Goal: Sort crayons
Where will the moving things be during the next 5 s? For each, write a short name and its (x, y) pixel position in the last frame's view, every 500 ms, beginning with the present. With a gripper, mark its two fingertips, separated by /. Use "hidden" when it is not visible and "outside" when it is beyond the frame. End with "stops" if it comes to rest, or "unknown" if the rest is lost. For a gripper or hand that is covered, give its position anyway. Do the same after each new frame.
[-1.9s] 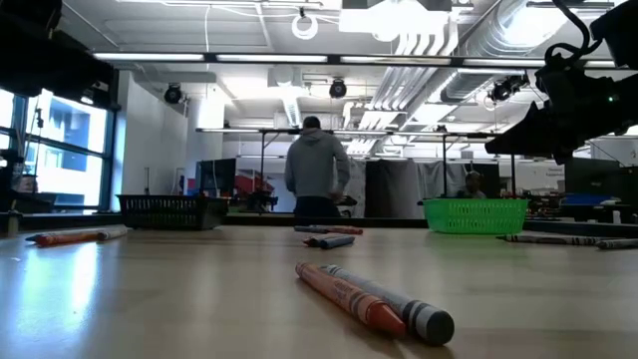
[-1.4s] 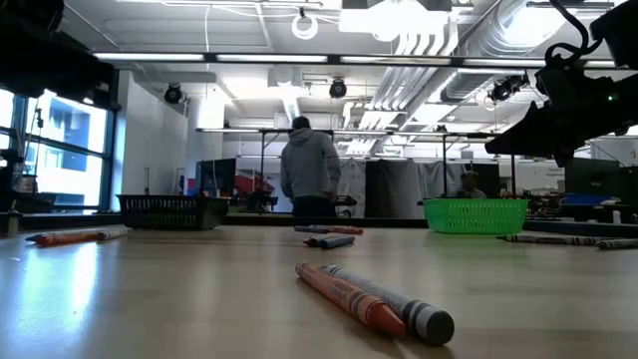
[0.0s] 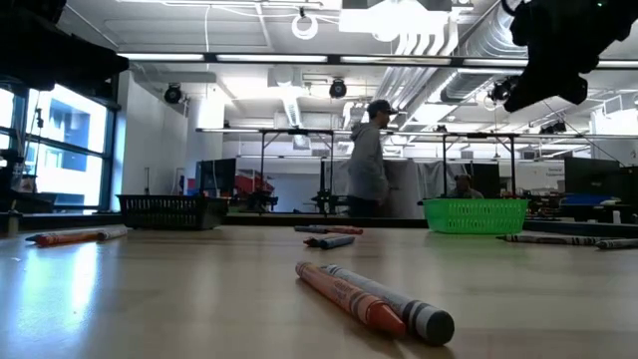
dark green crayon: (632, 243) (632, 243) (632, 243) (632, 243) (632, 243) (632, 243) (631, 243) (619, 239) (567, 212) (468, 171) (468, 176)
robot's right gripper: (508, 111)/(509, 112) (556, 150)/(556, 151) (577, 168)/(569, 171) (620, 203)/(596, 201) outside/(614, 229) outside/(615, 245) outside/(630, 252) (631, 243)/(630, 243) (576, 217)/(576, 217) (454, 164)/(454, 164) (465, 171)/(465, 171)

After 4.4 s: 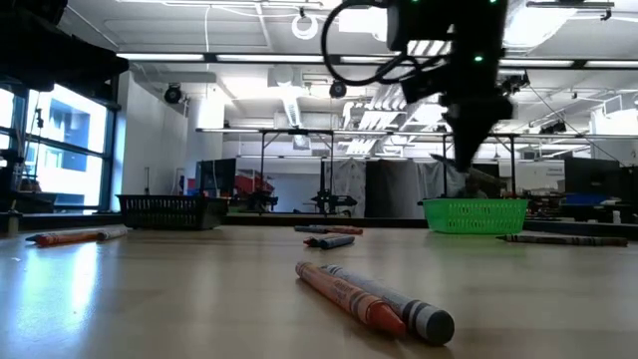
dark green crayon: (468, 171) (468, 175) (468, 180) (471, 183) hidden hidden hidden hidden hidden hidden hidden
robot's right gripper: (462, 169)/(462, 168) (462, 169)/(462, 169) (462, 180)/(462, 179) (466, 182)/(468, 182) (487, 181)/(491, 180) (538, 213)/(539, 211) (560, 231)/(559, 227) (560, 230)/(560, 226) (581, 226)/(581, 221) (574, 228)/(574, 223) (561, 230)/(561, 225)

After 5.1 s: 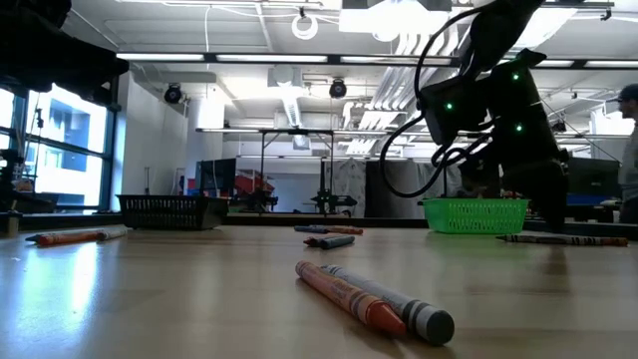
dark green crayon: (551, 239) (551, 239) (558, 243) (568, 250) (575, 255) (579, 257) stops
orange crayon: (580, 240) (580, 240) (592, 243) (601, 244) (608, 246) (611, 247) (612, 247) (606, 242) (575, 222) (458, 182) (316, 122)
robot's left gripper: (126, 65)/(116, 59) (126, 65)/(116, 59) (126, 65)/(117, 59) (126, 65)/(117, 59) (126, 65)/(116, 59) (126, 65)/(117, 59) (126, 65)/(117, 59) (126, 65)/(116, 59) (126, 65)/(117, 59) (147, 55)/(142, 49) (175, 69)/(173, 63)
robot's right gripper: (561, 230)/(561, 225) (553, 231)/(555, 226) (562, 242)/(562, 236) (564, 236)/(564, 231) (587, 220)/(588, 218) (601, 235)/(601, 232) (618, 258)/(615, 254) (614, 257)/(614, 256) (598, 233)/(598, 233) (437, 176)/(437, 176) (314, 119)/(314, 119)

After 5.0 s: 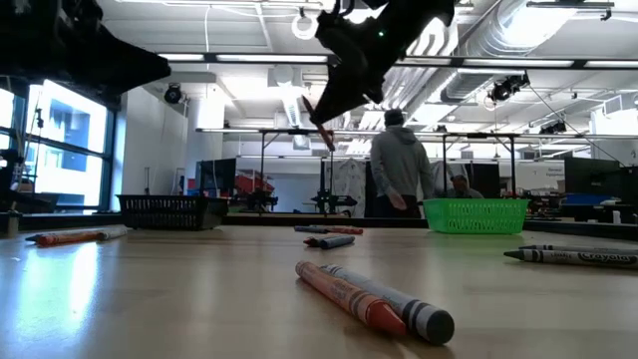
orange crayon: (318, 124) (296, 97) (293, 73) (292, 50) (291, 46) (284, 33) (277, 25) (272, 26) (268, 27) (263, 28) (206, 106)
robot's left gripper: (173, 70)/(171, 65) (236, 78)/(236, 74) (259, 72)/(261, 69) (264, 55)/(265, 51) (262, 59)/(264, 55) (265, 59)/(268, 51) (286, 46)/(288, 36) (303, 43)/(305, 38) (304, 42)/(304, 42) (288, 62)/(288, 62) (186, 136)/(186, 136)
robot's right gripper: (315, 121)/(316, 121) (292, 93)/(292, 93) (295, 54)/(295, 54) (291, 46)/(291, 46) (290, 44)/(290, 44) (284, 31)/(284, 31) (276, 21)/(276, 21) (274, 20)/(274, 21) (275, 21)/(275, 22) (314, 27)/(317, 37) (381, 80)/(386, 86)

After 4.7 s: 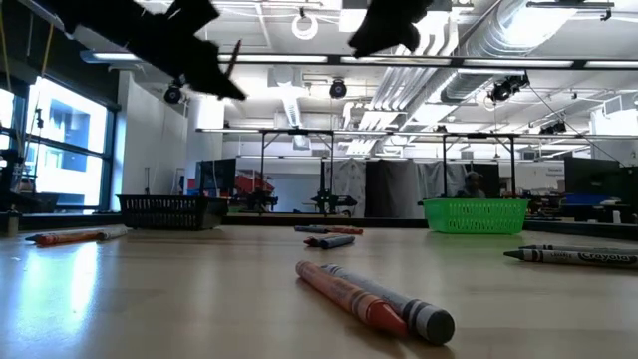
dark green crayon: (585, 252) (585, 252) (585, 252) (585, 252) (585, 252) (585, 252) (585, 252) (585, 252) (585, 252) (532, 196) (455, 142)
orange crayon: (229, 70) (186, 137) (176, 177) hidden hidden hidden hidden hidden hidden hidden hidden
robot's left gripper: (241, 99)/(241, 99) (181, 160)/(182, 160) (184, 196)/(185, 196) (190, 193)/(193, 194) (218, 159)/(221, 158) (257, 72)/(258, 65) (259, 29)/(258, 20) (260, 22)/(258, 13) stops
robot's right gripper: (353, 48)/(357, 57) (381, 82)/(386, 88) (381, 85)/(386, 91) (388, 89)/(393, 95) (454, 118)/(461, 120) (531, 173)/(529, 168) (544, 191)/(541, 191) (605, 256)/(599, 252) (607, 271)/(604, 269) (549, 209)/(549, 209) (446, 131)/(446, 131)

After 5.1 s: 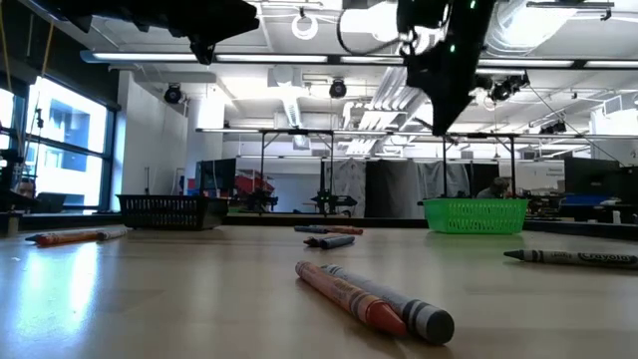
dark green crayon: (440, 133) (477, 193) hidden hidden hidden hidden hidden hidden hidden hidden hidden
robot's left gripper: (260, 22)/(258, 13) (260, 22)/(258, 13) (260, 24)/(258, 15) (259, 74)/(259, 70) (272, 150)/(273, 149) (287, 186)/(286, 188) (301, 205)/(299, 208) (299, 213)/(297, 216) (311, 210)/(309, 212) (309, 210)/(308, 211) (304, 215)/(301, 216)
robot's right gripper: (440, 136)/(440, 135) (473, 193)/(474, 193) (475, 204)/(480, 202) (464, 188)/(470, 189) (409, 110)/(412, 116) (416, 107)/(419, 113) (431, 120)/(432, 125) stops

